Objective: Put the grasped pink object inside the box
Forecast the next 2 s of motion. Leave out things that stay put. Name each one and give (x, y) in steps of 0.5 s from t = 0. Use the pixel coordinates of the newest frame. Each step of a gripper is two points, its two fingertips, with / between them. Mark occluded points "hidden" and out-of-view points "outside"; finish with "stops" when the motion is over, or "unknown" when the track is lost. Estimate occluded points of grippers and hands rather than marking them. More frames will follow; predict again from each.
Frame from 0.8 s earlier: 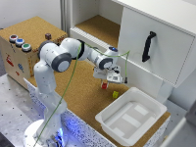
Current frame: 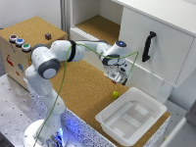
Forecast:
pinkish-red block: (115, 81) (123, 94) (131, 107) (134, 115) (134, 116)
gripper: (118, 79)/(114, 77) (125, 90)/(122, 87) (133, 106)/(130, 103) (137, 112)/(134, 109) (137, 107)/(129, 100)

